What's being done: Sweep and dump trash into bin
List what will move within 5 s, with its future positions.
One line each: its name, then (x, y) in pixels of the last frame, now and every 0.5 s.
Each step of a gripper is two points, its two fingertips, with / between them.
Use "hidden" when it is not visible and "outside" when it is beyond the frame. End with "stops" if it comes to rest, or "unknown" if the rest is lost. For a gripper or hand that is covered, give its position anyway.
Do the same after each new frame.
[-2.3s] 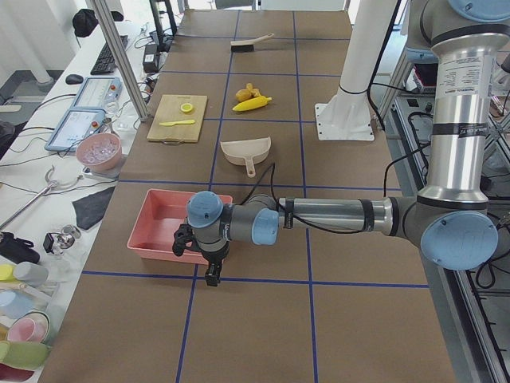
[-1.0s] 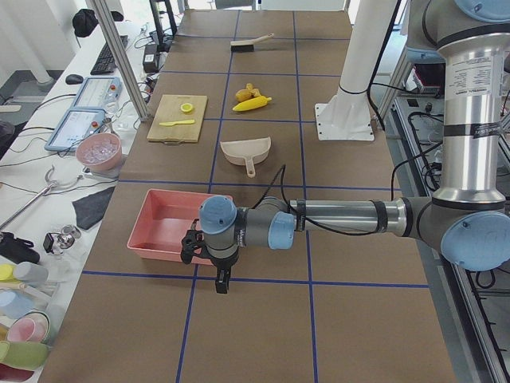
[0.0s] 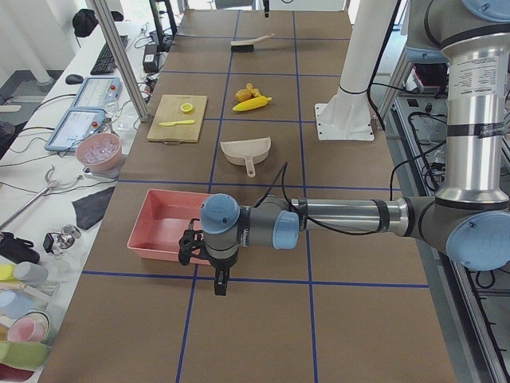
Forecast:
robot's left gripper: (223, 289)/(227, 259) (215, 269)/(220, 241) (189, 218)/(199, 194) (190, 173)/(207, 156) (208, 148)/(230, 141) (227, 149)/(249, 146) (233, 154)/(254, 153) (239, 159)/(260, 157) (242, 166)/(263, 163) (243, 173)/(263, 169) (243, 173)/(263, 169)
robot's right gripper: (267, 17)/(266, 10) (273, 25)/(271, 17) (271, 32)/(269, 24) (269, 37)/(267, 29) (270, 40)/(269, 31) (271, 41)/(269, 33) (268, 43)/(268, 38) stops

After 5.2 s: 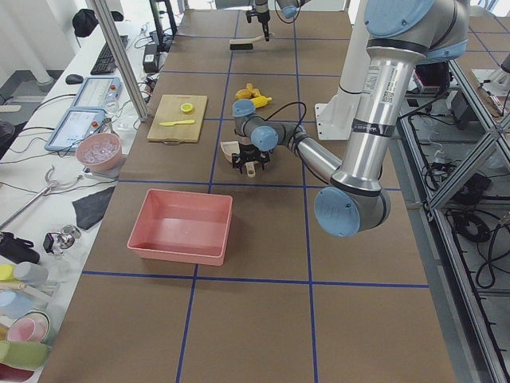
beige dustpan: (246, 152) (246, 152) (246, 152) (245, 151) (244, 145) (242, 137) (241, 127) (244, 126) (247, 125) stops
hand brush with black bristles: (247, 42) (244, 40) (241, 38) (238, 36) (237, 36) (236, 35) (235, 34) (239, 35) (242, 37) (249, 35) (253, 45)
robot's left gripper: (242, 172)/(262, 169) (241, 172)/(261, 169) (245, 173)/(256, 172) (248, 174)/(254, 173) (249, 166)/(256, 165) (243, 160)/(250, 159) (243, 146)/(250, 145) (250, 142)/(256, 141) (248, 142)/(254, 141) (248, 141)/(254, 140) (251, 139)/(257, 139)
robot's right gripper: (268, 41)/(268, 39) (264, 38)/(264, 36) (263, 36)/(263, 34) (260, 37)/(260, 35) (259, 37)/(259, 35) (259, 35)/(258, 33) (258, 34)/(257, 32) (258, 34)/(257, 32) (266, 33)/(265, 33) (274, 31)/(273, 32) (277, 36)/(276, 37)

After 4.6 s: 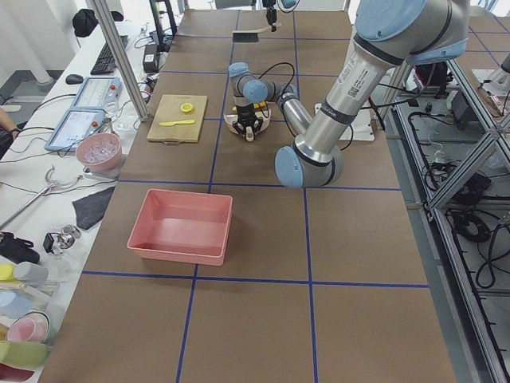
hand brush with black bristles: (251, 34) (254, 49) (256, 63) (253, 73) (250, 83) (251, 89) (250, 91) (248, 94) (247, 96) (245, 98) (245, 87)
yellow corn cob: (252, 104) (252, 104) (252, 104) (252, 104) (252, 104) (252, 105) (253, 106) (254, 108) (256, 109) stops
yellow-brown potato: hidden hidden (243, 95) (242, 96) (241, 96) (240, 98) (239, 101) (239, 105) (240, 109) (240, 114) (240, 115)
robot's right gripper: (275, 32)/(274, 32) (276, 39)/(275, 40) (280, 60)/(279, 60) (278, 71)/(277, 71) (274, 80)/(274, 80) (277, 87)/(276, 86) (276, 88)/(276, 88) (275, 94)/(275, 94) (277, 100)/(276, 100) (276, 98)/(275, 97) (271, 83)/(271, 83)

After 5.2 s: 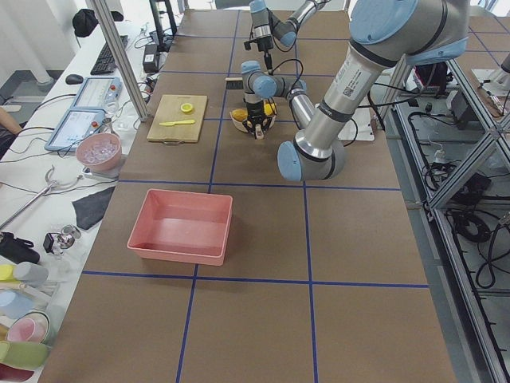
hand brush with black bristles: (245, 81) (257, 82) (270, 83) (277, 85) (279, 88) (279, 91) (276, 94) (273, 94) (268, 91) (263, 87) (252, 76)
robot's right gripper: (273, 78)/(273, 78) (284, 72)/(285, 72) (295, 78)/(297, 77) (303, 85)/(305, 84) (301, 93)/(303, 91) (299, 97)/(301, 96) (298, 100)/(300, 99) (296, 102)/(298, 100) (293, 99)/(295, 98) (287, 89)/(289, 88) (275, 77)/(278, 76)

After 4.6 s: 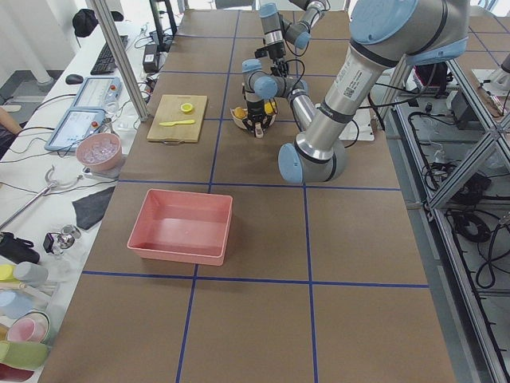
beige dustpan: (253, 117) (248, 112) (241, 109) (215, 126) (188, 143) (170, 167) (168, 200) (169, 225) (175, 230) (181, 235) (188, 235)
hand brush with black bristles: (261, 86) (249, 73) (238, 61) (239, 54) (239, 48) (240, 44) (242, 42) (244, 37) stops
yellow corn cob: (261, 112) (255, 109) (247, 107) (223, 122) (199, 136) (184, 159) (182, 195) (184, 221) (189, 222) (194, 222) (202, 221)
yellow-brown potato: (241, 113) (236, 107) (230, 105) (205, 123) (180, 142) (163, 167) (162, 201) (161, 227) (163, 231) (165, 236) (169, 236)
tan ginger root: hidden hidden hidden hidden hidden (169, 147) (168, 181) (169, 210) hidden hidden hidden
robot's left gripper: (256, 136)/(262, 135) (253, 133)/(259, 132) (244, 130)/(250, 130) (227, 136)/(234, 135) (208, 157)/(215, 153) (201, 191)/(208, 186) (202, 229)/(210, 223) (201, 257)/(210, 251) (195, 276)/(204, 270) (194, 275)/(203, 270) (197, 264)/(206, 261)
robot's right gripper: (284, 87)/(287, 86) (272, 73)/(274, 72) (262, 60)/(263, 60) (255, 50)/(256, 49) (260, 45)/(260, 44) (265, 43)/(264, 42) (266, 38)/(265, 36) (267, 32)/(266, 30) (269, 31)/(269, 29) (268, 33)/(268, 31) (268, 35)/(268, 33)

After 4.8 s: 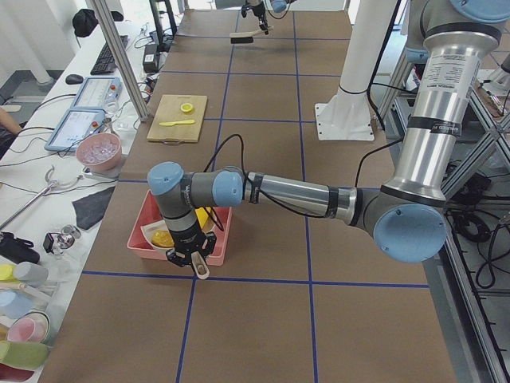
beige dustpan: (184, 237) (191, 234) (197, 232) (198, 235) (200, 237) (203, 237) (219, 243) (222, 244) (220, 242) (204, 234) (179, 220)
hand brush with black bristles: (246, 36) (247, 38) (248, 41) (251, 43) stops
yellow corn cob: (197, 223) (207, 220) (213, 218) hidden hidden hidden (198, 226) stops
yellow-brown potato: (166, 239) (173, 234) (176, 232) (175, 233) (174, 234) (175, 232) hidden hidden hidden hidden hidden
tan ginger root: hidden hidden hidden hidden (202, 214) (201, 215) (193, 212) (191, 211) (191, 211) hidden hidden
robot's left gripper: (195, 269)/(205, 265) (199, 263)/(208, 259) (203, 264)/(213, 261) (204, 267)/(213, 264) (200, 271)/(210, 268) (201, 273)/(210, 270) (219, 278)/(229, 275) (230, 282)/(241, 280) (226, 280)/(237, 277) (209, 272)/(220, 268) (200, 254)/(210, 248)
robot's right gripper: (268, 35)/(268, 32) (268, 37)/(268, 34) (269, 38)/(269, 36) (269, 39)/(269, 36) (267, 40)/(268, 31) (262, 39)/(263, 31) (252, 27)/(252, 18) (256, 9)/(256, 1) (269, 4)/outside stops

